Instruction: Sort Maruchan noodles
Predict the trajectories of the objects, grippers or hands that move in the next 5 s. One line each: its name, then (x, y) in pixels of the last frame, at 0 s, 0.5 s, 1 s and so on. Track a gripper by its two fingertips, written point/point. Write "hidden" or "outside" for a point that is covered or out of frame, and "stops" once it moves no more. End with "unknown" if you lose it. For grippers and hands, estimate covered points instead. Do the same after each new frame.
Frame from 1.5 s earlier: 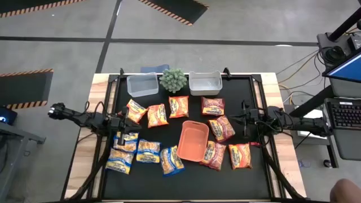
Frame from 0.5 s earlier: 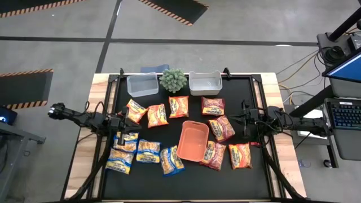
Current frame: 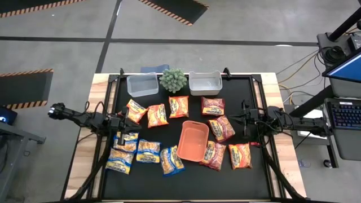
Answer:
left gripper: (142, 126)/(142, 127) (142, 126)/(142, 127) (142, 126)/(142, 127) (142, 126)/(142, 127) (142, 126)/(142, 127) (142, 126)/(142, 127) (142, 126)/(142, 127) (134, 121)/(134, 122) (128, 113)/(128, 115) (137, 116)/(137, 118) (147, 118)/(147, 120)
right gripper: (229, 117)/(229, 118) (229, 117)/(229, 118) (229, 117)/(229, 118) (230, 116)/(230, 117) (231, 116)/(231, 117) (232, 115)/(232, 116) (241, 102)/(241, 104) (237, 101)/(237, 103) (235, 99)/(234, 101) (234, 94)/(233, 96) (233, 88)/(232, 90)

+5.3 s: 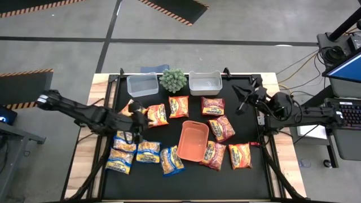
orange Maruchan noodle packet: (157, 116) (157, 115) (157, 115) (157, 115) (157, 115) (156, 107) (150, 88) (141, 72) (146, 72) (146, 75) (147, 76)
left gripper: (153, 120)/(153, 122) (155, 117)/(156, 124) (158, 115)/(158, 126) (160, 113)/(161, 128) (158, 116)/(159, 124) (156, 110)/(157, 114) (150, 91)/(151, 95) (142, 68)/(143, 71) (146, 65)/(146, 68) (145, 67)/(146, 69) (145, 69)/(146, 71)
right gripper: (233, 85)/(232, 86) (231, 86)/(230, 88) (230, 88)/(228, 90) (228, 90)/(227, 91) stops

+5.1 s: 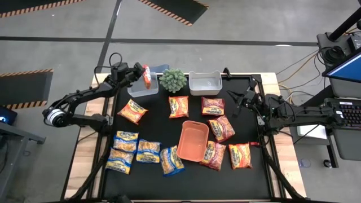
orange Maruchan noodle packet: (147, 77) (148, 77) (150, 78) (153, 78) (152, 81) (147, 84) stops
left gripper: (145, 69)/(146, 71) (146, 69)/(147, 71) (148, 71)/(149, 73) (152, 71)/(153, 74) (153, 71)/(156, 73) (154, 74)/(158, 77) (159, 88)/(159, 92) (162, 104)/(162, 109) (165, 117)/(164, 123) (165, 115)/(164, 121) (165, 113)/(164, 119)
right gripper: (228, 90)/(227, 91) (228, 90)/(227, 91) (228, 90)/(227, 91) (228, 90)/(227, 91) (228, 90)/(227, 91) (228, 90)/(227, 91) (226, 90)/(225, 92) (221, 93)/(220, 94) (215, 95)/(215, 96) (208, 97)/(208, 99) (201, 100)/(201, 102)

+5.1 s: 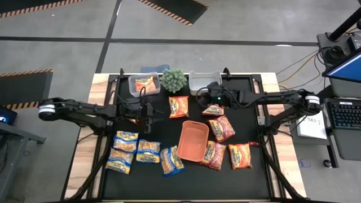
left gripper: (165, 113)/(164, 119) (168, 113)/(167, 120) (171, 113)/(170, 120) (172, 111)/(172, 117) (174, 109)/(173, 115) (174, 109)/(173, 115) (174, 109)/(173, 115) (174, 109)/(173, 115) (176, 108)/(176, 114) (176, 108)/(175, 113) (174, 109)/(173, 113)
right gripper: (199, 100)/(199, 103) (197, 101)/(197, 103) (195, 102)/(195, 104) (192, 104)/(192, 105) (189, 105)/(190, 107) (186, 105)/(187, 107) (183, 105)/(184, 107) stops

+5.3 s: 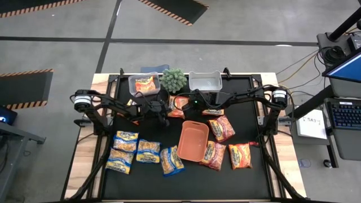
right gripper: (182, 107)/(183, 109) (182, 107)/(183, 109) (183, 105)/(185, 112) (182, 105)/(186, 116) stops

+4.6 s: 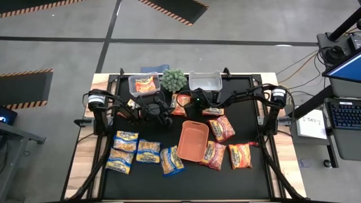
orange Maruchan noodle packet: (180, 105) (180, 105) (179, 105) (179, 105) (178, 105) (178, 105) (178, 105) (177, 105) (176, 107) (174, 109) (173, 111)
left gripper: (175, 107)/(175, 111) (174, 107)/(174, 110) (174, 107)/(174, 110) (174, 107)/(174, 110) (171, 106)/(171, 109) (173, 106)/(173, 108) (173, 106)/(173, 108) (172, 106)/(172, 108) (171, 107)/(171, 109) (170, 108)/(170, 110) (168, 109)/(168, 111)

